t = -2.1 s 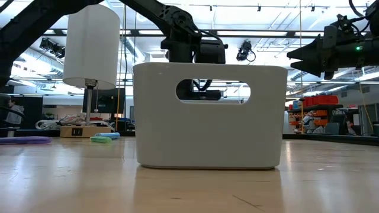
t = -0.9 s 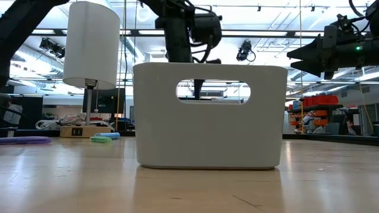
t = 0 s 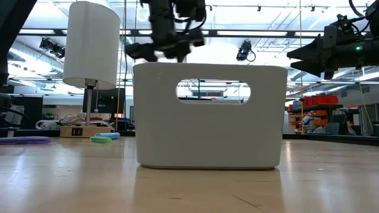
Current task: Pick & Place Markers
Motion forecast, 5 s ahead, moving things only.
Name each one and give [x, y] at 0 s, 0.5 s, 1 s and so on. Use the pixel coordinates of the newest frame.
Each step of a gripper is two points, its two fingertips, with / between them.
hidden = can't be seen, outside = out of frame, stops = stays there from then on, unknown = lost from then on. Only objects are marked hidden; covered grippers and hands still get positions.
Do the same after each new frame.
blue marker: [107, 135] [107, 135] [107, 135] [107, 135] [107, 135] [107, 135] [107, 135] [110, 135] [112, 133] [115, 113] [120, 82]
robot's left gripper: [162, 81]/[180, 78] [136, 70]/[153, 69] [124, 86]/[140, 84] [101, 101]/[117, 100] [98, 107]/[115, 108] [96, 119]/[113, 120] [96, 140]/[113, 140] [100, 140]/[111, 141] [102, 140]/[108, 140] [100, 125]/[107, 125] [115, 86]/[121, 85]

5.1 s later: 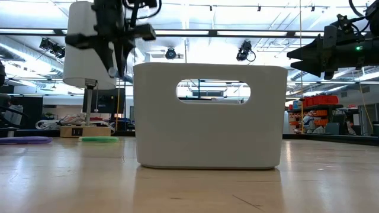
blue marker: [121, 76] [130, 71] hidden hidden hidden hidden hidden hidden hidden hidden hidden
robot's left gripper: [114, 78]/[121, 77] [119, 70]/[126, 69] [147, 72]/[153, 71] [177, 72]/[183, 70] [174, 86]/[181, 85] [177, 107]/[184, 106] [183, 126]/[190, 125] [185, 129]/[201, 126] [186, 122]/[206, 117] [195, 110]/[210, 105] [191, 82]/[202, 72]

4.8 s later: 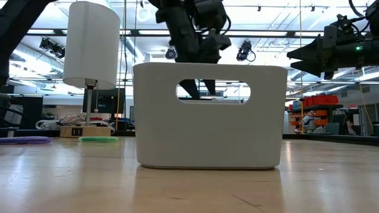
purple marker: [23, 140] [23, 140] [23, 140] [23, 140] [23, 140] [23, 140] [23, 140] [23, 140] [26, 137] [33, 130] [42, 117]
robot's left gripper: [199, 99]/[213, 92] [146, 43]/[147, 31] [86, 7]/outside [72, 37]/[68, 26] [54, 68]/[49, 61] [32, 102]/[26, 98] [29, 131]/[23, 128] [14, 145]/[7, 144] [15, 145]/[8, 145] [15, 145]/[13, 145] [46, 118]/[46, 117]

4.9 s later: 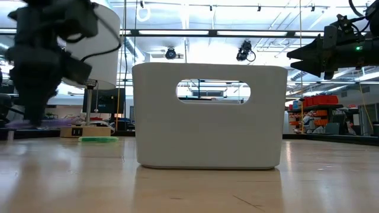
purple marker: [39, 124] [55, 89] [71, 54] [98, 33] [145, 40] [187, 58] [188, 79] hidden hidden hidden hidden
white plastic basket: [210, 115] [210, 115] [210, 115] [210, 115] [210, 115] [210, 115] [210, 115] [210, 115] [210, 115] [207, 115] [201, 115]
robot's left gripper: [37, 128]/[36, 127] [67, 77]/[68, 76] [77, 48]/[80, 46] [87, 34]/[91, 32] [140, 41]/[145, 39] [188, 59]/[193, 57] [182, 77]/[188, 76] [185, 114]/[191, 114] [181, 131]/[191, 130] [173, 132]/[197, 129] [207, 96]/[241, 82]

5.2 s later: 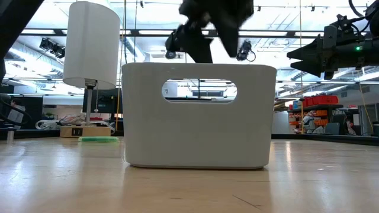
green marker: [98, 139] [98, 139] [98, 139] [98, 139] [98, 139] [98, 139] [98, 139] [98, 139] [98, 139] [98, 137] [103, 117]
robot's left gripper: [211, 74]/[233, 56] [172, 55]/[162, 37] [175, 32]/[165, 17] [131, 68]/[112, 59] [120, 81]/[101, 76] [106, 100]/[90, 98] [104, 113]/[88, 111] [103, 131]/[88, 131] [103, 141]/[90, 141] [97, 145]/[95, 145] [104, 123]/[103, 123]

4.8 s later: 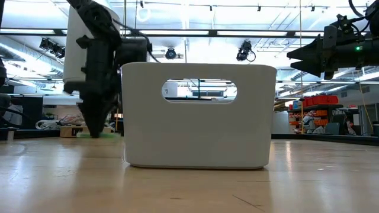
green marker: [98, 135] [110, 91] [105, 51] [72, 34] [80, 31] [143, 22] [156, 39] [168, 64] [175, 100] hidden hidden
robot's left gripper: [99, 138]/[97, 138] [114, 96]/[114, 95] [104, 54]/[105, 53] [73, 37]/[76, 36] [79, 35]/[83, 35] [139, 26]/[144, 25] [163, 26]/[168, 25] [170, 68]/[175, 67] [172, 108]/[178, 108] [167, 134]/[173, 134] [162, 139]/[177, 138]

